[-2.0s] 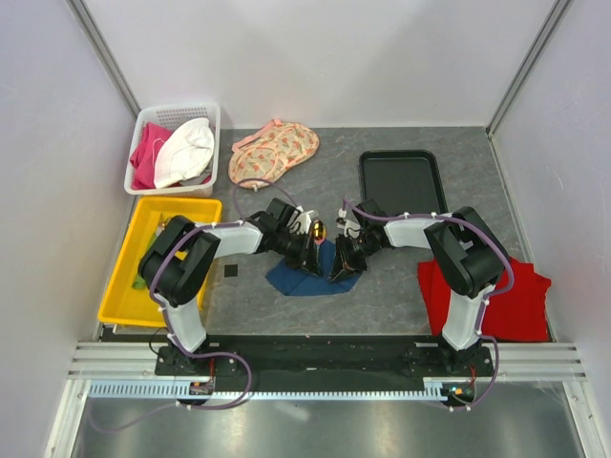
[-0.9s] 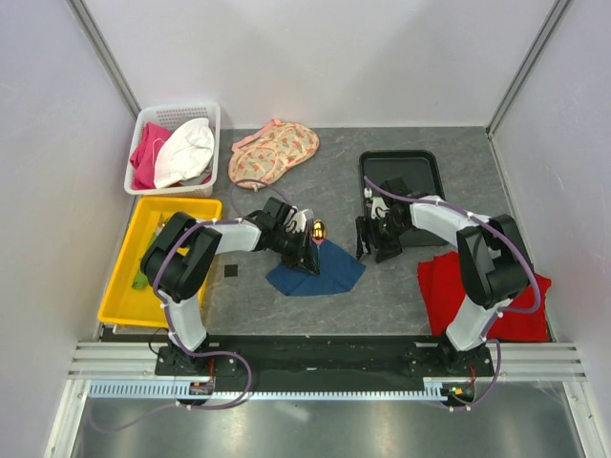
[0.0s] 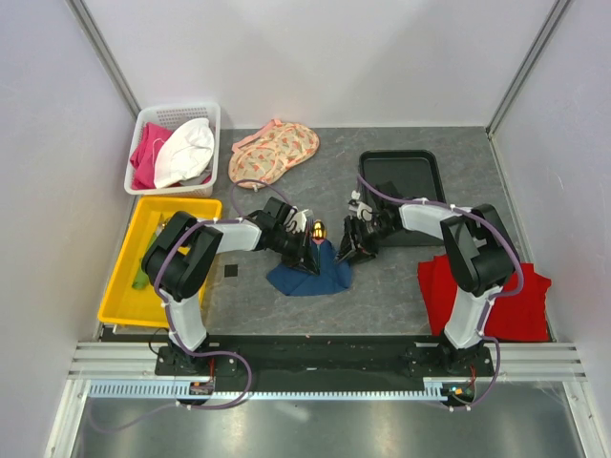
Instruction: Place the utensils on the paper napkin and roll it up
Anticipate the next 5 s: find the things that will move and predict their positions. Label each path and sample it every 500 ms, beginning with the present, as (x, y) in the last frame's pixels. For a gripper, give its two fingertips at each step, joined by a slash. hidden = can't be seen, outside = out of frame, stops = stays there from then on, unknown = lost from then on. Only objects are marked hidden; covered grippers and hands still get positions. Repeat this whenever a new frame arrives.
blue paper napkin: (311, 271) (311, 271) (310, 271) (304, 271) (302, 271) stops
robot's left gripper: (318, 273)/(318, 273) (318, 273)/(318, 273) (318, 273)/(318, 273) (317, 272)/(318, 272) (317, 273)/(318, 273) (314, 269)/(314, 269) (306, 275)/(306, 275) (304, 283)/(304, 283) (304, 283)/(304, 283) (300, 277)/(301, 277) (295, 265)/(296, 265)
robot's right gripper: (335, 262)/(344, 265) (333, 267)/(344, 271) (343, 274)/(344, 274) (325, 269)/(325, 269) (315, 271)/(315, 271) (315, 271)/(315, 271) (315, 271)/(315, 271) (311, 271)/(311, 271) (304, 271)/(304, 271) (295, 264)/(307, 273) (291, 261)/(307, 273)

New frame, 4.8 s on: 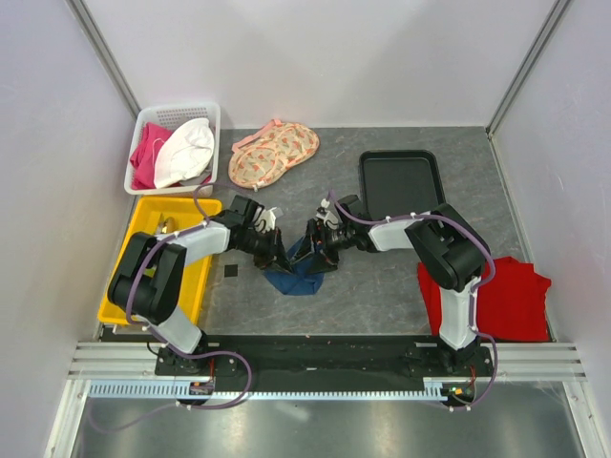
robot's left gripper: (293, 272)/(294, 272) (298, 263)/(300, 262) (297, 263)/(301, 260) (293, 264)/(299, 259) (297, 257)/(299, 256) (295, 260)/(295, 260) (294, 261)/(294, 261) (292, 262)/(292, 262) stops
robot's right gripper: (292, 263)/(307, 273) (291, 260)/(307, 273) (291, 259)/(307, 272) (291, 259)/(307, 272) (291, 259)/(307, 271) (292, 259)/(309, 271) (294, 258)/(312, 270) (298, 251)/(315, 262) (297, 252)/(312, 263) (297, 270)/(313, 280) (294, 266)/(310, 274)

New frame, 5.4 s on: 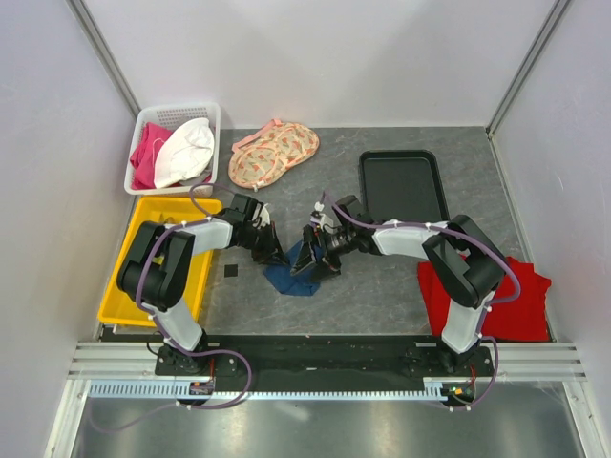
robot's left gripper: (289, 263)/(289, 263) (289, 265)/(289, 265) (289, 265)/(289, 265) (289, 265)/(289, 265) (289, 265)/(289, 265) (289, 265)/(289, 265) (290, 265)/(290, 265) (290, 265)/(290, 265) (281, 264)/(284, 262) (302, 267)/(303, 266) (306, 265)/(306, 265)
robot's right gripper: (292, 274)/(308, 282) (294, 283)/(310, 290) (294, 269)/(310, 274) (286, 239)/(307, 239) (288, 249)/(309, 249) (285, 249)/(307, 250) (285, 254)/(307, 253) (285, 255)/(307, 253) (284, 255)/(306, 253) (283, 252)/(304, 254) (284, 246)/(306, 251)

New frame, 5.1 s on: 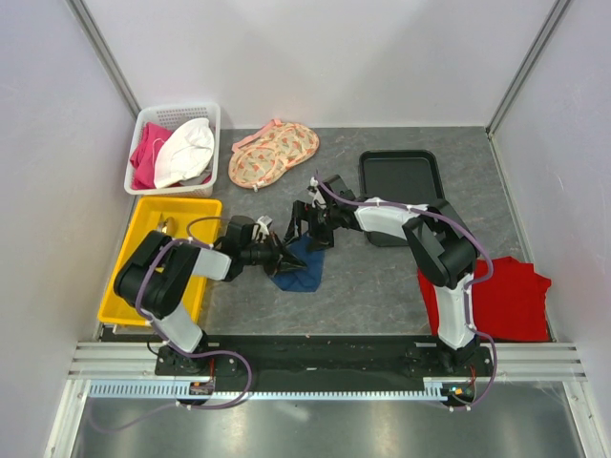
robot's left gripper: (306, 265)/(306, 265) (305, 263)/(305, 263) (305, 264)/(305, 264) (305, 264)/(305, 264) (304, 264)/(304, 264) (304, 263)/(304, 263) (297, 266)/(301, 262) (257, 272)/(270, 259) (262, 268)/(275, 257) (271, 264)/(277, 258) (285, 259)/(285, 259)

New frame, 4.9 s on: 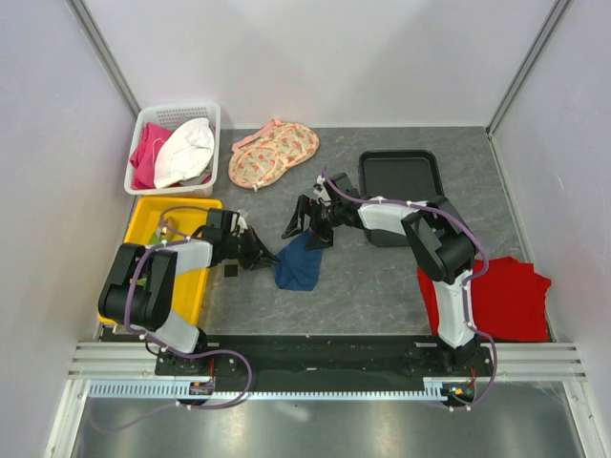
robot's left gripper: (279, 261)/(279, 261) (305, 257)/(305, 257) (304, 267)/(304, 267) (303, 267)/(303, 267) (303, 267)/(303, 267) (303, 267)/(303, 267) (303, 267)/(303, 267) (303, 267)/(303, 267) (303, 267)/(303, 267) (304, 266)/(304, 266) (312, 262)/(312, 262)
robot's right gripper: (284, 238)/(304, 248) (284, 237)/(304, 248) (284, 235)/(304, 247) (290, 237)/(311, 246) (292, 230)/(312, 239) (296, 238)/(314, 251) (299, 227)/(307, 242) (313, 241)/(313, 241) (314, 249)/(314, 249) stops

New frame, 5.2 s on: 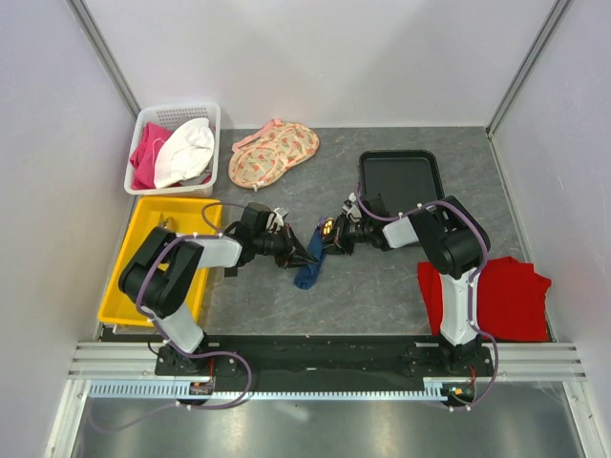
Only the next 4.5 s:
robot's left gripper: (317, 262)/(317, 262) (325, 267)/(325, 267) (323, 269)/(323, 269) (324, 270)/(324, 270) (324, 270)/(324, 270) (325, 270)/(325, 270) (327, 270)/(327, 270) (327, 271)/(327, 271) (315, 251)/(319, 249) (319, 272)/(321, 271)
robot's right gripper: (315, 251)/(315, 251) (315, 251)/(315, 251) (315, 251)/(315, 251) (315, 245)/(321, 249) (316, 238)/(329, 247) (313, 243)/(325, 251) (314, 247)/(322, 252) (320, 251)/(320, 251) stops

